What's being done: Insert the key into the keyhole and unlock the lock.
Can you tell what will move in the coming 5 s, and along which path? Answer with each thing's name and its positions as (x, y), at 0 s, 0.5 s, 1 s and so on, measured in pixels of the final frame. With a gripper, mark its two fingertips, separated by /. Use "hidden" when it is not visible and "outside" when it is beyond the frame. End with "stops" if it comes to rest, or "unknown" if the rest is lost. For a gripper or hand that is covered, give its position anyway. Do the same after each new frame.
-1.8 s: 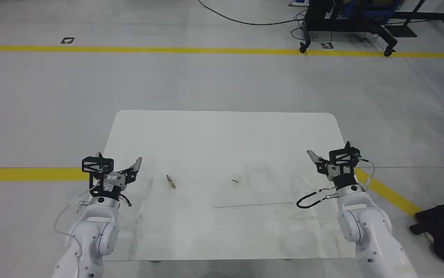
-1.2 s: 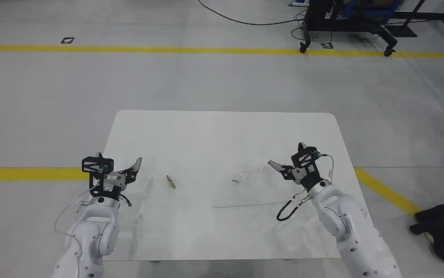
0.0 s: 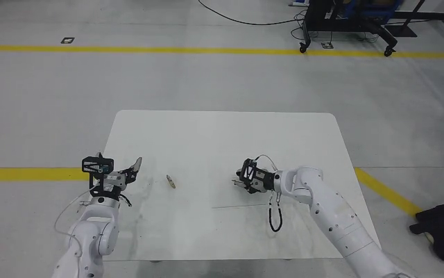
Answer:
small metal key: (236, 181) (236, 180) (235, 177) (236, 171) (239, 161) (232, 156) (224, 152) (214, 152) stops
robot's left gripper: (100, 155)/(144, 160) (100, 155)/(144, 160) (100, 155)/(144, 160) (100, 155)/(144, 160) (100, 155)/(144, 160) (122, 153)/(150, 148) (138, 150)/(146, 138) (190, 150)/(181, 145) (197, 149)/(195, 147) (202, 152)/(204, 152) (194, 145)/(201, 151)
robot's right gripper: (234, 185)/(239, 172) (234, 179)/(234, 179) (233, 176)/(233, 175) (235, 169)/(235, 168) (237, 161)/(237, 160) (239, 146)/(239, 146) (232, 151)/(232, 151) (217, 146)/(217, 146) (213, 145)/(213, 145) (210, 145)/(210, 145) (214, 145)/(214, 145)

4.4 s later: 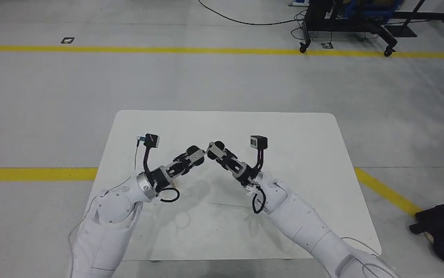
robot's left gripper: (202, 151)/(203, 151) (196, 145)/(201, 149) (200, 151)/(212, 162) (200, 150)/(211, 160) (199, 149)/(210, 159) (188, 141)/(199, 148) (189, 150)/(187, 148) (198, 153)/(198, 153) (205, 151)/(205, 150) (201, 145)/(201, 145) (200, 145)/(200, 145)

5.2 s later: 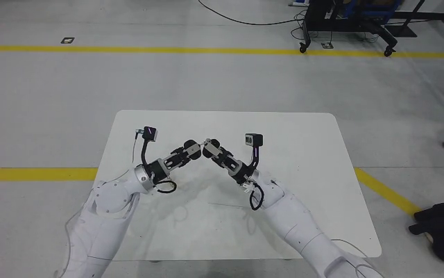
small metal key: (203, 143) (202, 151) (201, 158) (201, 166) (205, 172) (211, 169) (234, 154) (256, 139) (270, 130) stops
robot's left gripper: (200, 145)/(200, 145) (197, 144)/(197, 144) (194, 142)/(194, 142) (195, 168)/(195, 168) (200, 173)/(200, 173) (202, 172)/(202, 172) (177, 157)/(185, 158) (127, 160)/(161, 161) (137, 185)/(176, 187) (144, 182)/(182, 183) (158, 178)/(183, 179)
robot's right gripper: (205, 144)/(205, 143) (208, 145)/(204, 143) (218, 147)/(209, 141) (222, 171)/(216, 167) (208, 172)/(208, 170) (209, 172)/(209, 172) (237, 148)/(237, 147) (270, 134)/(270, 134) stops

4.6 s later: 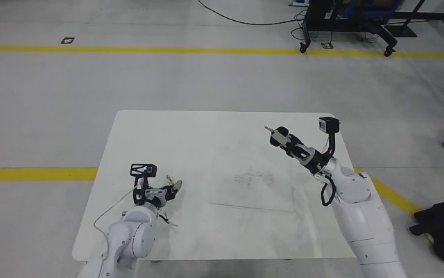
small metal key: (270, 130) (270, 130) (270, 130) (270, 130) (270, 130) (269, 130) (261, 133) (228, 146) (220, 149) (229, 142) (231, 144)
brass padlock: (171, 181) (171, 181) (171, 181) (175, 176) (179, 170) (182, 165) (192, 160) (216, 142) (220, 144) (222, 148) (223, 152)
robot's left gripper: (145, 181)/(184, 182) (163, 178)/(181, 178) (173, 176)/(174, 176) (174, 171)/(175, 171) (177, 164)/(177, 164) (178, 160)/(178, 159) (190, 155)/(189, 154) (214, 140)/(214, 139) (218, 142)/(217, 141) (220, 148)/(219, 148) (219, 153)/(218, 152)
robot's right gripper: (271, 132)/(271, 132) (271, 132)/(271, 132) (271, 132)/(271, 132) (271, 132)/(271, 132) (271, 132)/(271, 132) (271, 132)/(271, 132) (264, 133)/(264, 133) (229, 148)/(229, 148) (218, 150)/(218, 150) (230, 144)/(230, 143) (233, 149)/(233, 149)

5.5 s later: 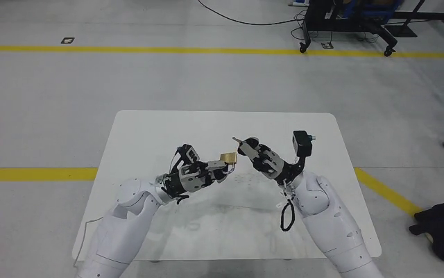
small metal key: (238, 140) (239, 137) (232, 144) (232, 147) (235, 147) (252, 143) (263, 146) (255, 150) (246, 154) (242, 156) (243, 156)
brass padlock: (228, 161) (228, 165) (225, 161) (223, 159) (217, 155) (218, 157) (225, 162) (229, 161) (232, 161) (232, 158) (228, 151)
robot's left gripper: (226, 164)/(226, 164) (225, 169)/(225, 169) (223, 164)/(222, 163) (220, 158)/(220, 158) (212, 151)/(212, 150) (217, 162)/(216, 161) (229, 165)/(228, 164) (234, 163)/(233, 163) (233, 158)/(232, 158) (230, 154)/(230, 153) (226, 149)/(226, 148)
robot's right gripper: (240, 143)/(240, 143) (241, 140)/(241, 139) (235, 147)/(235, 147) (233, 152)/(233, 151) (239, 149)/(239, 149) (265, 147)/(265, 147) (258, 152)/(258, 152) (252, 152)/(252, 152) (245, 156)/(245, 156) stops

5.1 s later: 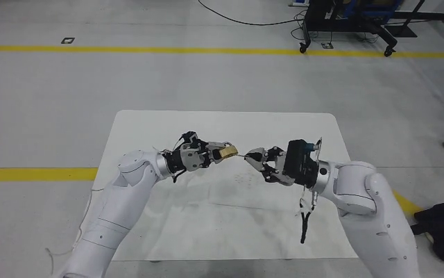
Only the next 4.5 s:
small metal key: (243, 156) (241, 153) (243, 152) (246, 152) (235, 146) (231, 145) (232, 147) (231, 146) (233, 144) (241, 156)
brass padlock: (228, 150) (225, 142) (222, 138) (220, 133) (219, 133) (219, 134) (219, 134) (219, 136) (215, 139) (220, 148)
robot's left gripper: (226, 147)/(225, 146) (222, 139)/(221, 138) (221, 138)/(221, 137) (216, 130)/(216, 129) (214, 130)/(214, 130) (215, 130)/(215, 130) (214, 131)/(213, 130) (215, 134)/(215, 133) (207, 134)/(207, 134) (216, 140)/(216, 139)
robot's right gripper: (244, 157)/(244, 157) (243, 155)/(243, 154) (248, 148)/(249, 148) (246, 154)/(247, 154) (233, 147)/(233, 147) (231, 146)/(231, 146) (236, 147)/(236, 148) (233, 147)/(233, 148) (236, 147)/(236, 147) (243, 152)/(243, 152)

